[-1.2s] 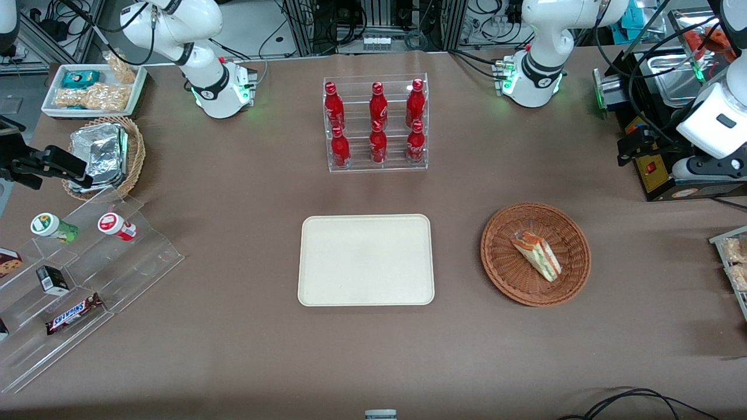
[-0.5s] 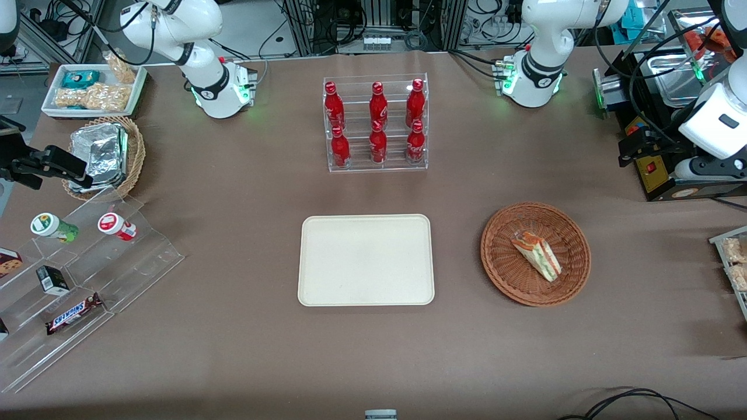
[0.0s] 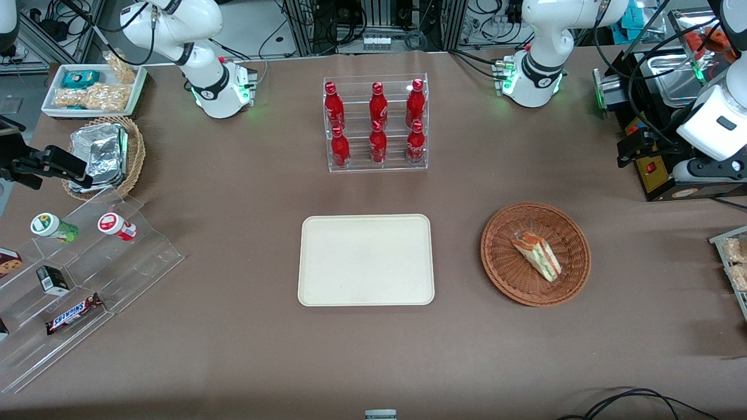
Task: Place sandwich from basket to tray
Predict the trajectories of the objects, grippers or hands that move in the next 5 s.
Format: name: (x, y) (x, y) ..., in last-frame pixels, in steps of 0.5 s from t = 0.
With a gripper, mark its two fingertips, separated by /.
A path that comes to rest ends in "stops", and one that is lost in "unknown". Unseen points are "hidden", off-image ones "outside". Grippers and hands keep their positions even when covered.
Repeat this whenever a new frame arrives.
wrapped triangular sandwich: (537, 255) (537, 255) (537, 255) (537, 255) (537, 255) (537, 252) (513, 250) (446, 262) (383, 266) (365, 266) (365, 266)
gripper: (621, 163)/(670, 163) (595, 178)/(640, 179) (552, 218)/(589, 213) (538, 246)/(559, 224) (535, 265)/(550, 238) (537, 251)/(544, 238) (526, 243)/(530, 239) (448, 254)/(453, 253) (383, 251)/(388, 251) (368, 254)/(372, 253) (361, 256)/(376, 255)

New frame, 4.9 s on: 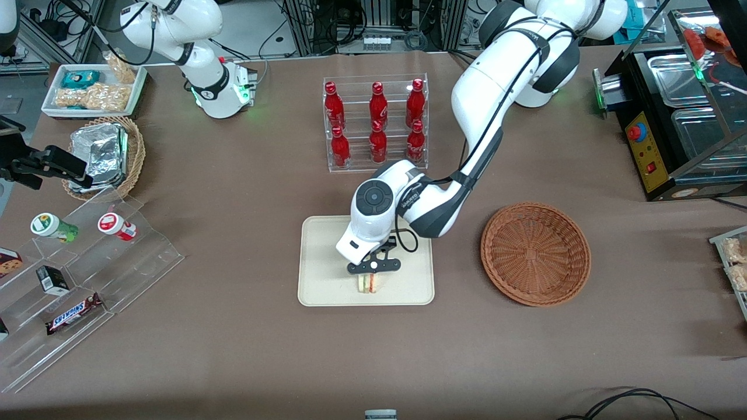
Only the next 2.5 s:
gripper: (364, 255)/(374, 255) (366, 248)/(401, 242) (434, 250)/(470, 234) (509, 237)/(546, 221) (557, 208)/(598, 195) (606, 170)/(653, 166)

